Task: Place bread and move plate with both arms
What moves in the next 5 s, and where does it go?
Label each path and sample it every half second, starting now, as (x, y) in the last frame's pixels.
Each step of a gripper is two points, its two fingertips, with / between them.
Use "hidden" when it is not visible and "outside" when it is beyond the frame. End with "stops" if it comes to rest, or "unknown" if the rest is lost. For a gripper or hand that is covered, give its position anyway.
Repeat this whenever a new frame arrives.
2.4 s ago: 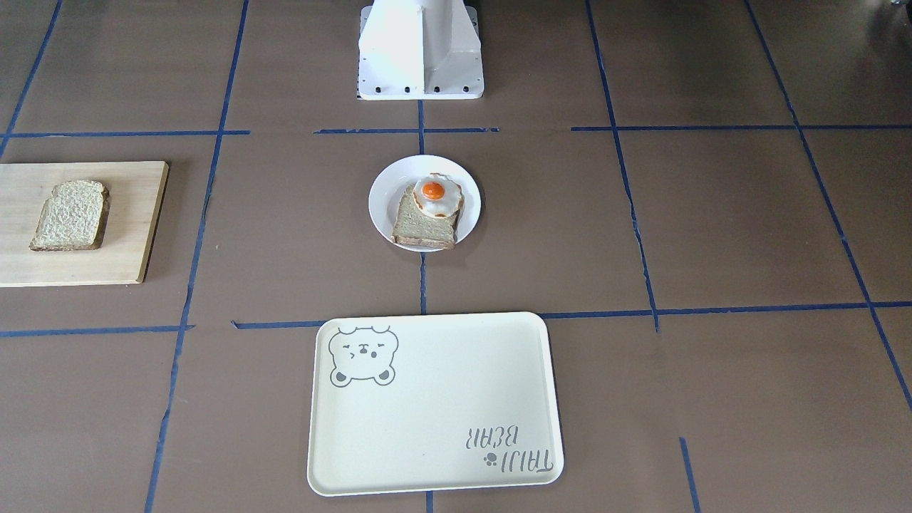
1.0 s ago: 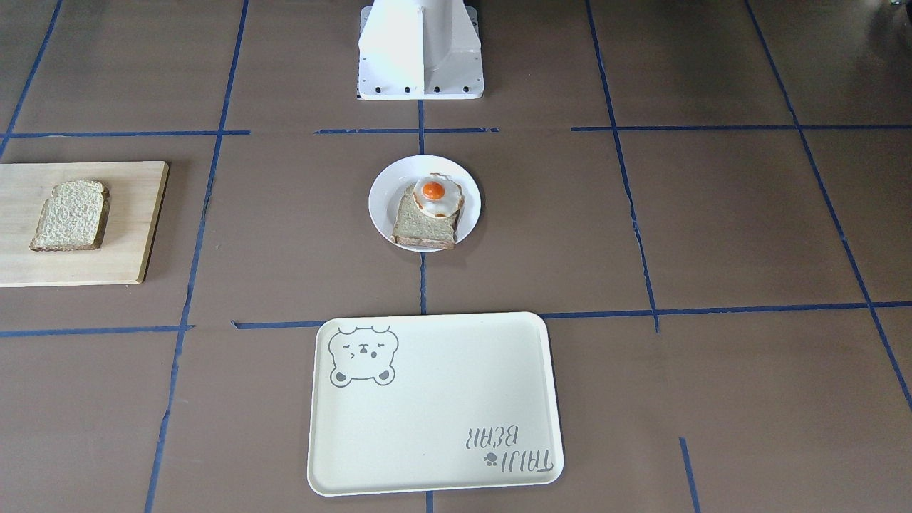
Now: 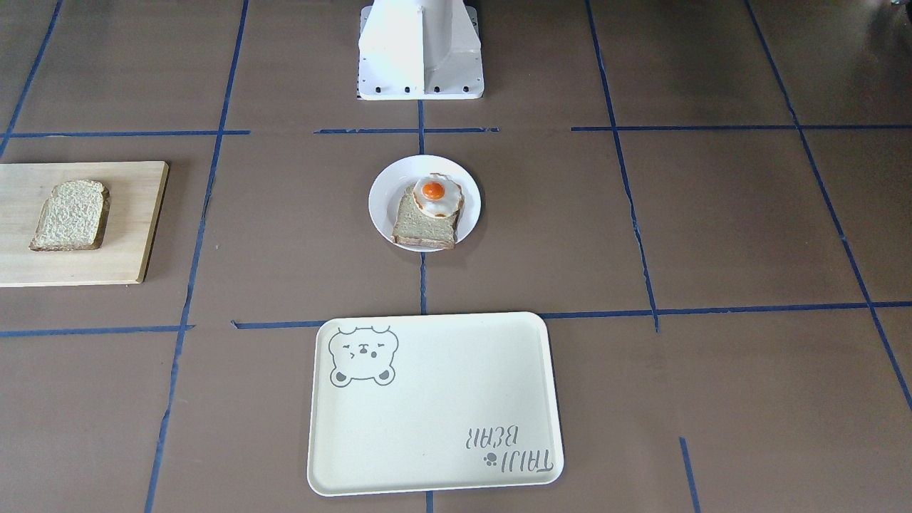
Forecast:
plain bread slice: (71, 215) (71, 215) (71, 215) (71, 215) (71, 215) (71, 215) (71, 215) (71, 215) (65, 219) (60, 223) (55, 227)
robot's right gripper: outside outside (5, 214)/outside (56, 217)/(12, 219) (57, 220)/(15, 220) (50, 224)/(32, 224) (54, 224)/(36, 224) (54, 224)/(39, 224) (47, 223)/(44, 223) (42, 223)/(39, 223) (14, 220)/(13, 220)

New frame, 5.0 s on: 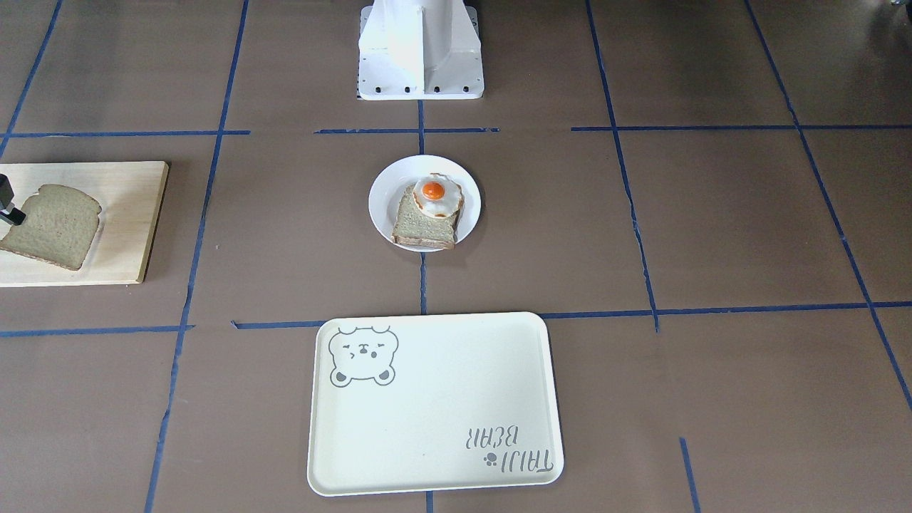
plain bread slice: (54, 227) (90, 240) (186, 231) (320, 207) (438, 187) (434, 192) stops
robot's left gripper: outside outside outside outside outside outside outside outside (882, 175)/(833, 166) (793, 193)/(756, 183) (733, 213)/(705, 202)
robot's right gripper: (14, 220)/(13, 220) (77, 239)/(75, 239) (283, 221)/(281, 221) (402, 187)/(401, 187) (422, 174)/(421, 174) (412, 186)/(410, 187) (408, 192)/(397, 196) (391, 204)/(350, 211) (312, 218)/(255, 221) (219, 224)/(152, 230) (90, 208)/(13, 221)

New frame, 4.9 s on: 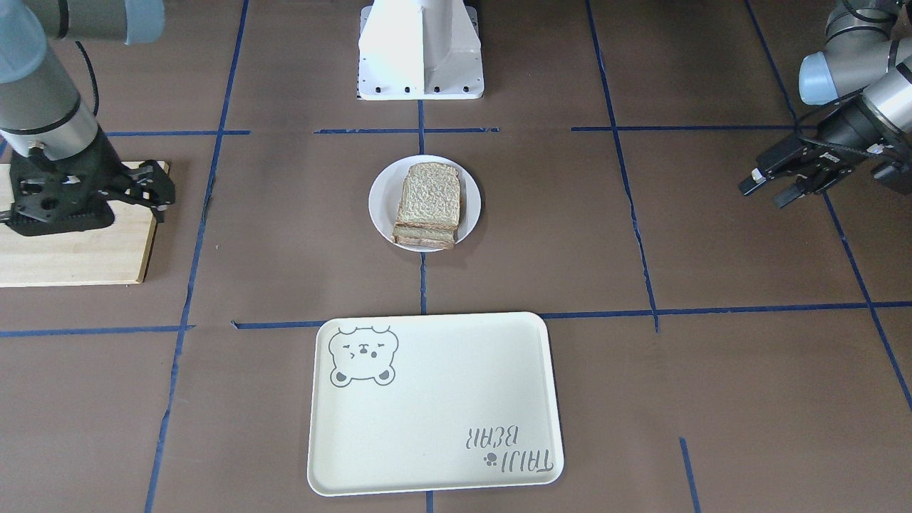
plain bread slice: (430, 197) (430, 197) (430, 197) (430, 197) (430, 197) (430, 197) (430, 196) (429, 196) (428, 197) (423, 206) (419, 215)
round white plate: (425, 204) (425, 204) (425, 204) (425, 204) (425, 204) (425, 204) (424, 204) (424, 204) (422, 206) (417, 213) (412, 221)
egg-topped bread slice: (428, 217) (428, 217) (428, 217) (428, 217) (428, 217) (428, 217) (427, 216) (426, 216) (425, 217) (422, 227) (419, 236)
robot's left gripper: (761, 208)/(731, 197) (657, 210)/(637, 199) (562, 197)/(549, 189) (512, 196)/(503, 192) (496, 197)/(486, 194) (481, 197)/(470, 195) (475, 197)/(466, 195) (466, 191)/(458, 189) (459, 189)/(456, 188) (455, 184)/(453, 183) (446, 180)/(445, 179)
robot's right gripper: (135, 213)/(60, 224) outside outside outside outside outside outside outside outside stops

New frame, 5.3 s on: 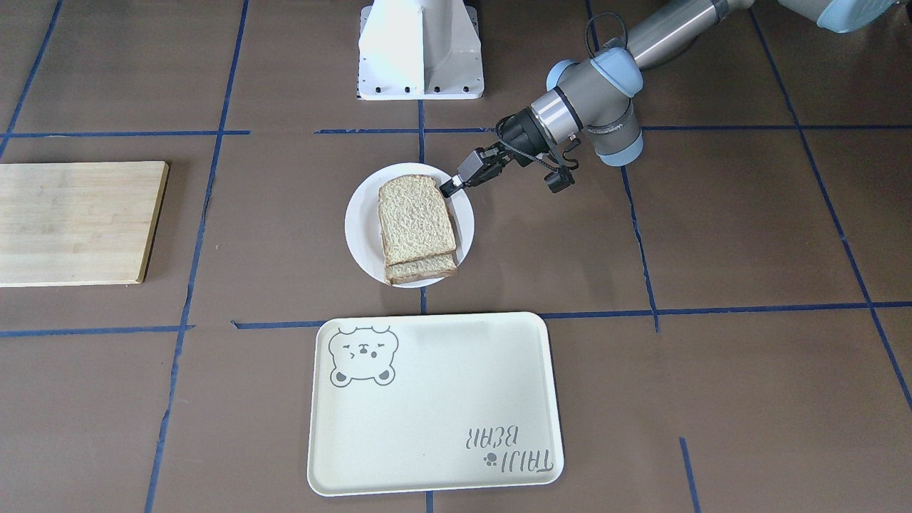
plain bread slice: (416, 219) (424, 281) (432, 342) (441, 391) (456, 400) stops
round white plate: (409, 225) (418, 284) (427, 342) (438, 391) (453, 403) stops
egg-topped bread slice: (418, 241) (428, 301) (439, 361) (450, 410) (460, 420) stops
robot's left gripper: (443, 196)/(443, 195) (456, 279)/(455, 279) (450, 335)/(450, 335) (462, 353)/(461, 354) (527, 344)/(512, 360) (667, 312)/(638, 326) (791, 259)/(740, 268) (904, 237)/(840, 239) outside outside outside

